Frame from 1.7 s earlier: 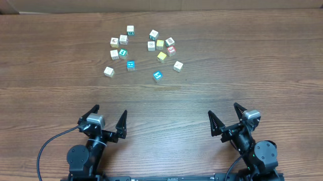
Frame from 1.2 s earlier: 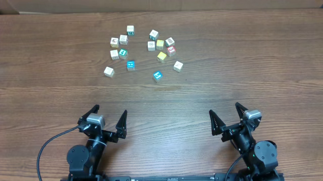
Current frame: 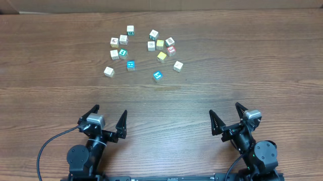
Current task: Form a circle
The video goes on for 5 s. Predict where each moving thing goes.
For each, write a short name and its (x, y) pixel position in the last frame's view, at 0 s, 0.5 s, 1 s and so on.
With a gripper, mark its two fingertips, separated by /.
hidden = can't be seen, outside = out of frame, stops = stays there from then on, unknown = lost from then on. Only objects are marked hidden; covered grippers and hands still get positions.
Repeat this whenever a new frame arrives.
left gripper: (98, 105)/(126, 110) (98, 105)/(126, 110) (98, 105)/(126, 110) (98, 105)/(126, 110) (98, 105)/(126, 110) (98, 105)/(126, 110) (98, 105)/(126, 110) (98, 105)/(126, 110) (90, 102)/(123, 111) (80, 98)/(119, 112) (90, 83)/(113, 100)
right gripper: (210, 110)/(237, 103) (210, 110)/(237, 103) (210, 110)/(237, 103) (210, 110)/(237, 103) (210, 110)/(237, 103) (211, 110)/(237, 103) (211, 110)/(237, 103) (211, 110)/(237, 103) (215, 108)/(243, 100) (221, 106)/(251, 97) (220, 89)/(236, 77)

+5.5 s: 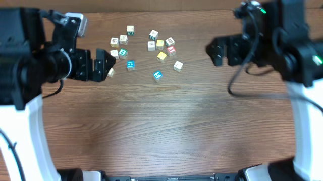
blue block with number 5: (157, 76) (157, 76) (157, 76) (157, 76) (158, 76) (158, 77) (158, 77) (158, 79) (152, 85) stops
left gripper: (114, 59)/(105, 78) (105, 50)/(105, 64) (101, 44)/(104, 62) (94, 43)/(98, 61) stops
right gripper: (214, 63)/(207, 47) (182, 62)/(182, 47) (154, 74)/(166, 67) (151, 78)/(166, 73) (152, 78)/(165, 74) (153, 79)/(164, 74) (154, 79)/(163, 75) (154, 81)/(163, 77) (147, 87)/(156, 83) stops

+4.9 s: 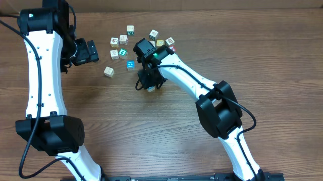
white picture block: hidden hidden (178, 66) (178, 66) (179, 67) (180, 69) (181, 71) (176, 80) (170, 90) (163, 96) (163, 95)
right gripper: (145, 87)/(155, 83) (145, 87)/(156, 83) (156, 63)/(168, 59) (171, 58)/(183, 58) (179, 61)/(191, 63) (178, 66)/(189, 67) (177, 70)/(186, 72) (172, 80)/(181, 80) (165, 90)/(174, 89) (158, 97)/(167, 94) (158, 96)/(167, 94)

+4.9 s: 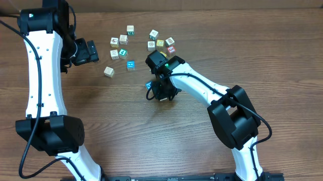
white picture block: (163, 96) (162, 95) (162, 95) (162, 95) (163, 94) (165, 93) (162, 90) (161, 89) stops
right gripper: (158, 97)/(168, 94) (157, 96)/(167, 93) (158, 94)/(168, 92) (158, 92)/(169, 91) (159, 93)/(170, 92) (160, 93)/(170, 93) (157, 90)/(167, 92) (156, 88)/(166, 90) (155, 87)/(165, 90) (160, 82)/(170, 87) (169, 81)/(177, 86)

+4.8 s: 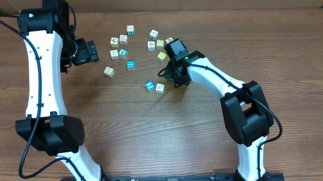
right gripper: (169, 78)/(177, 83) (169, 85)/(177, 90) (157, 93)/(167, 98) (157, 93)/(167, 98) (156, 92)/(166, 98) (156, 92)/(166, 98) (163, 82)/(173, 87) (174, 58)/(185, 63) (176, 33)/(187, 34) (171, 44)/(182, 44) (168, 50)/(178, 49)

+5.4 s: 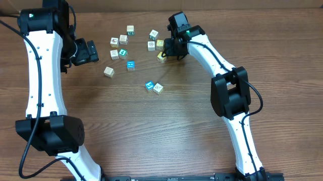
left gripper: (94, 43)/(98, 61) (94, 43)/(98, 61) (94, 43)/(98, 61) (94, 43)/(98, 61) (94, 43)/(98, 61) (94, 43)/(98, 61) (94, 43)/(98, 61) (94, 43)/(98, 61) (99, 39)/(105, 56) (118, 48)/(122, 66) (141, 68)/(140, 85)
right gripper: (166, 52)/(176, 50) (168, 52)/(177, 51) (172, 46)/(182, 44) (148, 83)/(158, 83) (131, 113)/(140, 117) (139, 108)/(148, 113) (136, 106)/(147, 112) (165, 73)/(177, 76) (215, 57)/(224, 49) (248, 51)/(254, 35) (249, 51)/(255, 35)

